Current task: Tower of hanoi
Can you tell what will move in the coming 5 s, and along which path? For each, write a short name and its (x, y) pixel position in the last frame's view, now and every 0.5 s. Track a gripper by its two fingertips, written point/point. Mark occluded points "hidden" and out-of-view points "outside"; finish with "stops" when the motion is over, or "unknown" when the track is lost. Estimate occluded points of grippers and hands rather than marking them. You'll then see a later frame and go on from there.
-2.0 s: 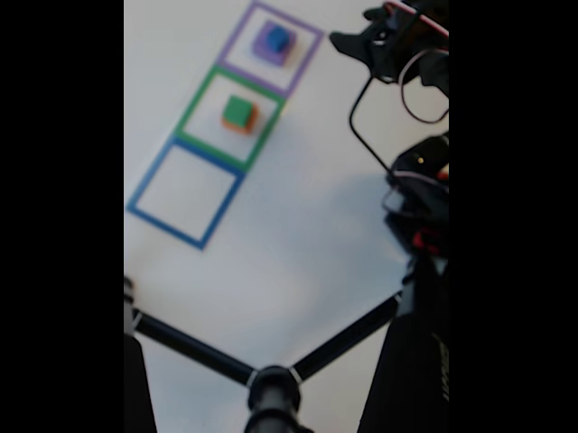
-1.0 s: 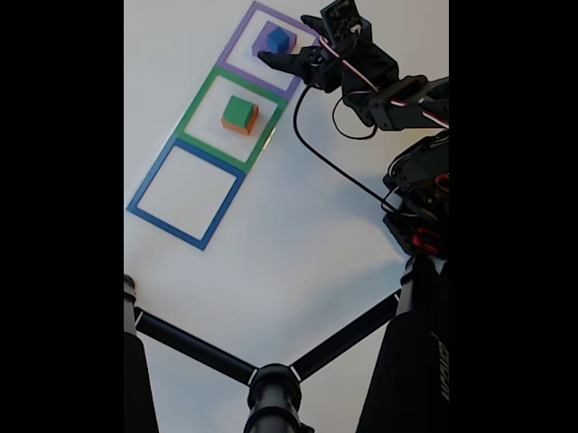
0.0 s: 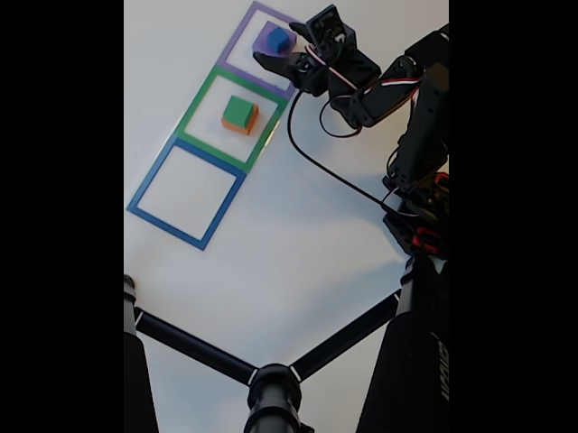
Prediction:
small blue cube: (278, 41) (278, 41) (277, 41) (285, 44) (303, 49) (320, 55) (309, 73) (295, 93) (265, 92) (233, 89) (233, 95)
black robot gripper: (255, 55)/(291, 25) (260, 49)/(286, 28) (263, 45)/(281, 30) (273, 48)/(289, 33) (289, 56)/(305, 37) (305, 64)/(321, 40) (294, 84)/(308, 58) (282, 104)/(292, 77) (253, 102)/(264, 78) (223, 98)/(235, 78) (223, 103)/(234, 83)

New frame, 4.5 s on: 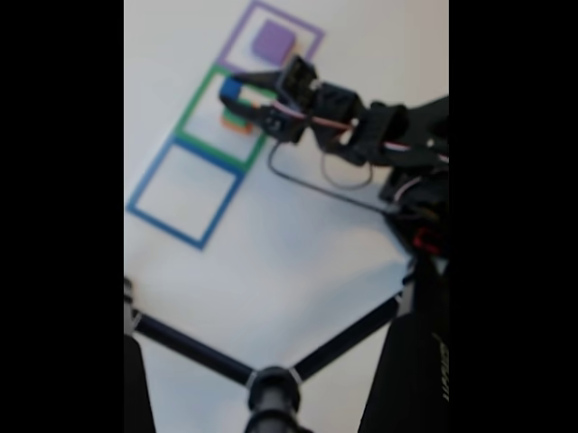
small blue cube: (231, 89) (233, 96) (235, 102) stops
black robot gripper: (221, 97)/(233, 78) (223, 104)/(234, 84) (225, 110)/(235, 90) (218, 123)/(236, 87) (241, 91)/(255, 65) (290, 54)/(299, 41) (357, 32)/(366, 23) (365, 28)/(385, 12) (307, 43)/(353, 11) (276, 56)/(331, 12) (261, 67)/(316, 14)

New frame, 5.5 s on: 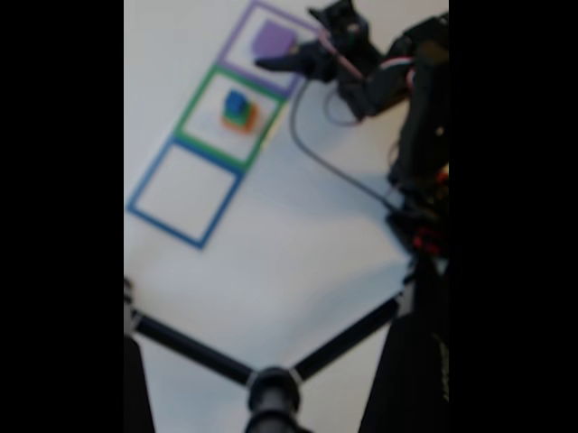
large purple cube: (274, 45) (274, 45) (274, 45) (274, 44) (274, 42) (275, 40) (273, 34) (277, 23) (293, 21) (310, 18) (290, 68)
black robot gripper: (256, 63)/(310, 11) (249, 73)/(299, 22) (248, 74)/(295, 26) (249, 67)/(292, 26) (254, 57)/(291, 27) (257, 51)/(290, 27) (255, 45)/(288, 20) (258, 38)/(290, 9) (273, 41)/(302, 5) (288, 43)/(313, 0) (273, 96)/(293, 39)

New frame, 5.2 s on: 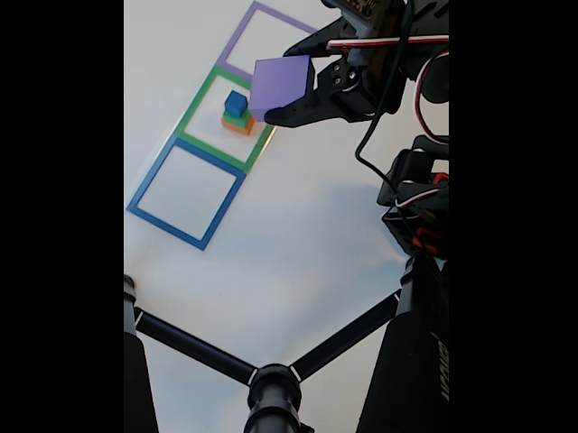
large purple cube: (282, 88) (249, 128) (219, 165) (209, 174) (196, 184) (193, 190) stops
black robot gripper: (266, 117)/(285, 55) (238, 153)/(251, 100) (211, 188)/(219, 142) (201, 195)/(207, 152) (190, 206)/(194, 161) (187, 211)/(191, 167) (184, 214)/(188, 169) (179, 215)/(182, 162) (187, 177)/(190, 142) (227, 134)/(231, 114) (282, 100)/(287, 83)

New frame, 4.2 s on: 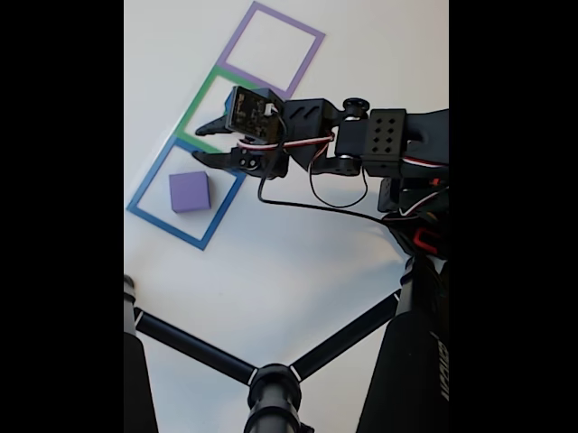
small blue cube: (236, 104) (236, 104) (236, 104) (236, 104) (236, 104) (236, 104) (236, 104) (236, 104) (236, 104) (228, 96) (220, 89)
black robot gripper: (193, 154)/(197, 133) (249, 120)/(253, 101) (304, 86)/(309, 70) (323, 74)/(332, 53) (261, 107)/(285, 61) (231, 123)/(259, 68) (220, 128)/(247, 73) (222, 133)/(245, 88) (219, 123)/(237, 90) (214, 111)/(229, 83) (209, 99)/(222, 75)

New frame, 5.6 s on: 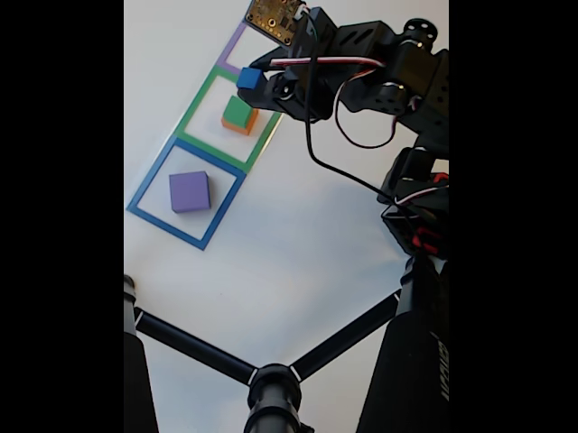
small blue cube: (251, 80) (297, 104) (309, 126) (264, 148) (207, 169) (191, 175) (188, 182) stops
black robot gripper: (239, 93)/(251, 66) (284, 120)/(292, 88) (297, 144)/(302, 109) (255, 164)/(258, 133) (200, 181)/(203, 155) (183, 186)/(186, 163) (181, 193)/(183, 171) (179, 202)/(181, 172) (173, 208)/(176, 164) (189, 172)/(193, 136) (229, 127)/(232, 113)

